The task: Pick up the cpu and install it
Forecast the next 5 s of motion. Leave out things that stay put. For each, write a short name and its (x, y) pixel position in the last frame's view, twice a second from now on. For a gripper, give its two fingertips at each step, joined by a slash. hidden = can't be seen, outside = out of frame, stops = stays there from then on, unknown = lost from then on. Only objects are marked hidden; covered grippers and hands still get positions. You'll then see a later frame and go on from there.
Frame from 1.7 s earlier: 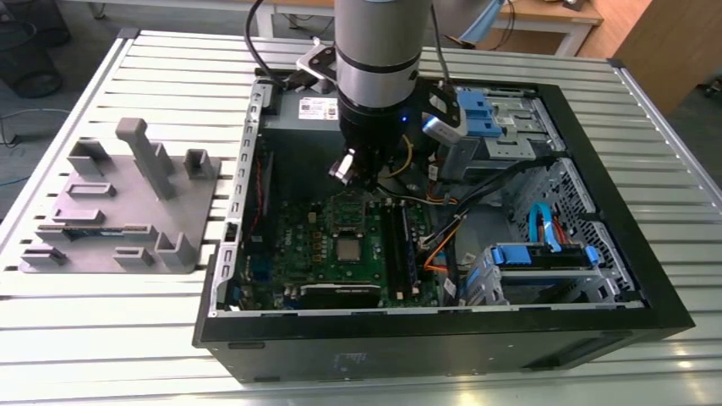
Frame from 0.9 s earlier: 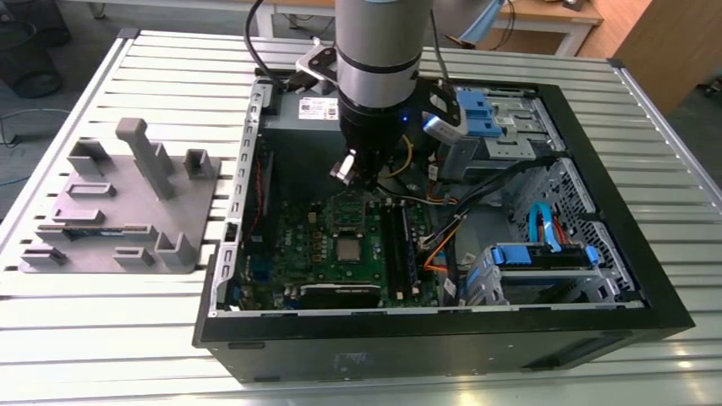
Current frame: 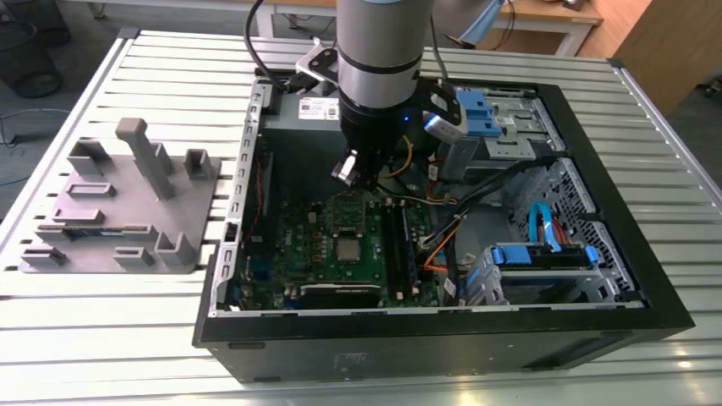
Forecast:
gripper: (374, 199)/(374, 200) (374, 199)/(374, 199) (374, 197)/(374, 197) (374, 197)/(374, 197) (379, 197)/(379, 197) (380, 197)/(380, 198) (381, 199)/(381, 199) (382, 202)/(382, 202) (383, 206)/(383, 206) stops

